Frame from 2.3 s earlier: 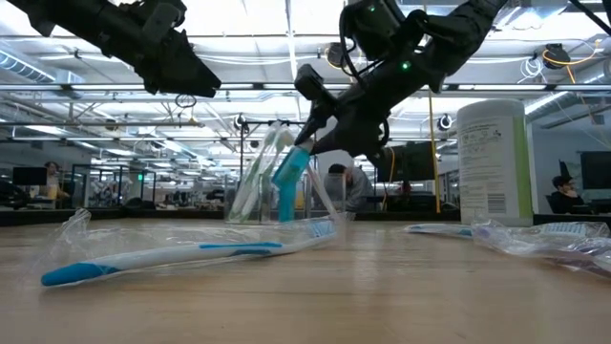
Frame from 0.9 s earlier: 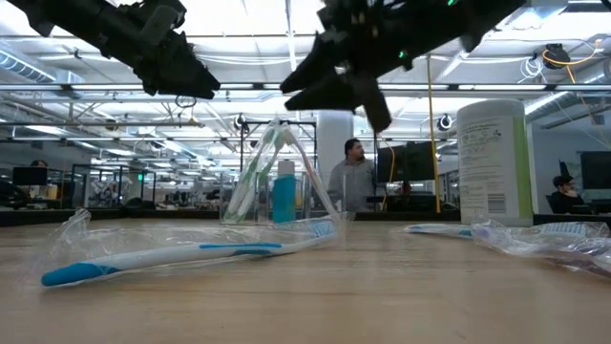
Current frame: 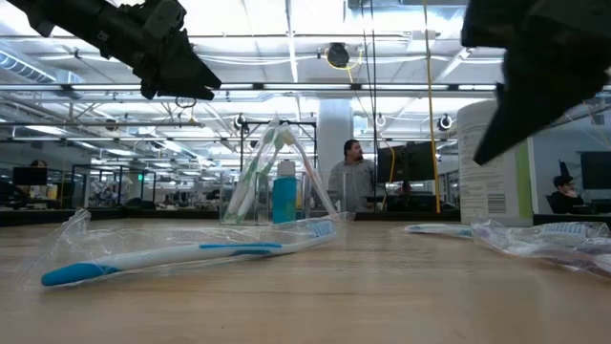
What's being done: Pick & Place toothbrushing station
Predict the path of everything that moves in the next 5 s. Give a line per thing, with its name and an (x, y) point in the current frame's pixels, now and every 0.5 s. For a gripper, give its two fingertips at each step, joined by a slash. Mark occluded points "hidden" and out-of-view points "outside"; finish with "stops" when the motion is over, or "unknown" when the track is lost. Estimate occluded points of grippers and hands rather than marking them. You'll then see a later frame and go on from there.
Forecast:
wrapped blue and white toothbrush: (498, 230) (500, 230) (468, 231) (426, 219) (352, 154) (339, 132) (342, 124) (345, 117) (345, 118) (343, 135) (338, 158)
robot's left gripper: (213, 96)/(220, 84) (213, 96)/(220, 84) (216, 91)/(223, 78) (217, 89)/(224, 76) stops
robot's right gripper: (484, 157)/(482, 160) (530, 238)/(531, 237) (519, 242)/(517, 240) (489, 226)/(487, 224) (400, 156)/(399, 154) (366, 102)/(364, 100) (363, 93)/(361, 91) (369, 91)/(366, 90) (369, 84)/(367, 83) (370, 104)/(368, 102) (363, 123)/(357, 118)

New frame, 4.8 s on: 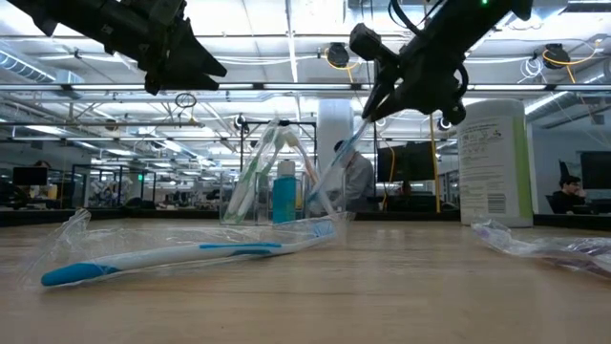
wrapped blue and white toothbrush: (343, 154) (331, 165) stops
robot's left gripper: (218, 86)/(225, 72) (218, 86)/(225, 73) (218, 86)/(225, 73) (219, 85)/(225, 70) (242, 61)/(238, 31) (202, 23)/outside outside outside outside outside (78, 137)/(79, 136)
robot's right gripper: (369, 119)/(365, 117) (363, 125)/(352, 116) (364, 114)/(353, 97) (395, 65)/(394, 62) (398, 66)/(398, 70) (403, 63)/(399, 70) (395, 69)/(389, 70) (357, 64)/(357, 63) (353, 72)/(356, 73) stops

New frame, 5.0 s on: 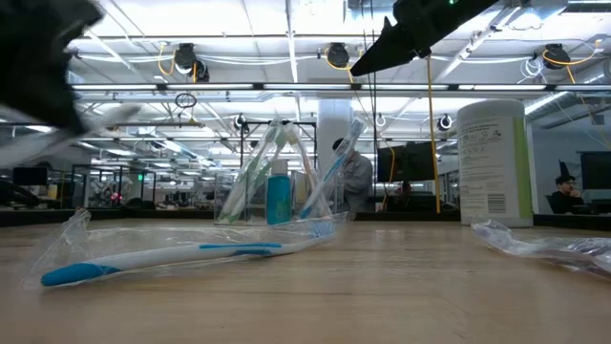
wrapped gray and white toothbrush: (55, 139) (190, 76) (242, 60) (251, 94) (249, 125) (247, 156) (247, 168) stops
robot's left gripper: (78, 137)/(79, 136) (195, 80)/(197, 80) (249, 45)/(249, 44) (254, 87)/(254, 87) (258, 135)/(258, 134) (250, 168)/(254, 166) (249, 167)/(255, 164) (247, 153)/(260, 144) (249, 103)/(259, 90) (248, 107)/(258, 94) (248, 107)/(258, 95)
robot's right gripper: (353, 72)/(356, 73) (353, 72)/(356, 73) (361, 84)/(364, 86) (364, 88)/(367, 89) (361, 84)/(365, 86) (362, 85)/(365, 87) (361, 84)/(364, 86) (360, 82)/(363, 84) (345, 60)/(350, 64) (370, 38)/(364, 44) outside

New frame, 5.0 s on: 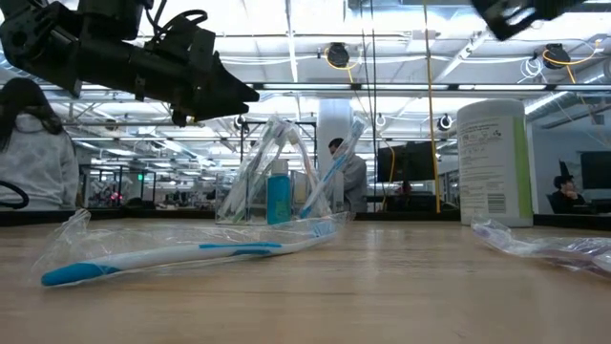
robot's left gripper: (248, 107)/(258, 95) (248, 107)/(258, 95) (248, 107)/(257, 95) (246, 111)/(257, 98) (246, 112)/(257, 98) (247, 111)/(257, 96) (247, 111)/(257, 97) (247, 112)/(257, 97) (246, 115)/(257, 101) (246, 114)/(257, 99) (260, 105)/(264, 78)
robot's right gripper: outside outside outside outside outside outside outside outside outside outside (421, 135)/(408, 117)

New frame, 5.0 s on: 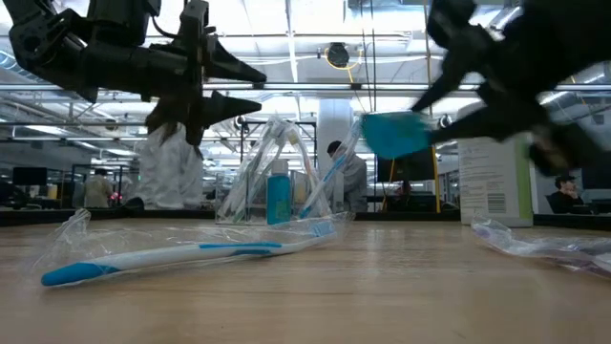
small blue mouthwash bottle: (398, 134) (327, 121) (302, 128) (293, 135) (293, 137) (291, 135) (290, 134) (291, 133) (279, 69) (276, 50) (276, 45)
robot's left gripper: (260, 105)/(264, 78) (295, 49)/(290, 12) (269, 102)/(275, 74) (295, 121)/(304, 93) (298, 145)/(308, 119) (288, 156)/(298, 132) (291, 150)/(296, 137) (294, 148)/(298, 138) (288, 87)/(289, 78) (287, 50)/(286, 44) (284, 57)/(283, 50)
robot's right gripper: (421, 135)/(408, 117) (350, 114)/(342, 97) (327, 139)/(318, 124) (325, 138)/(317, 123) (326, 141)/(319, 126) (323, 139)/(316, 125) (321, 136)/(314, 120) (331, 134)/(323, 112) (376, 50)/(375, 50) (388, 9)/(384, 26) (305, 22)/(307, 38)

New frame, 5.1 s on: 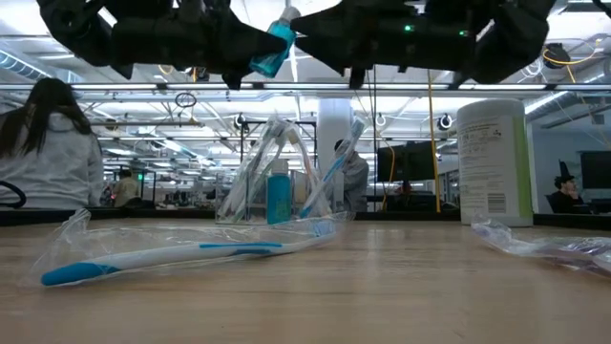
small blue mouthwash bottle: (276, 44) (275, 47) (275, 49) (275, 49) (275, 49) (276, 58) (278, 71) (280, 83) (283, 85) (286, 91) (292, 113)
robot's left gripper: (286, 52)/(284, 45) (285, 54)/(284, 47) (285, 58)/(284, 50) (285, 58)/(284, 49) (285, 58)/(284, 50) (285, 60)/(284, 49) (284, 65)/(283, 55) (278, 96)/(280, 86) (264, 127)/(270, 121) (263, 129)/(270, 121) (245, 91)/(249, 80)
robot's right gripper: (293, 25)/(296, 40) (288, 17)/(291, 34) outside/(283, 17) (272, 10)/(276, 26) (272, 19)/(275, 31) (273, 21)/(275, 31) (272, 25)/(274, 34) (276, 68)/(278, 74) (287, 98)/(291, 102) (282, 75)/(289, 79) (284, 110)/(291, 113)

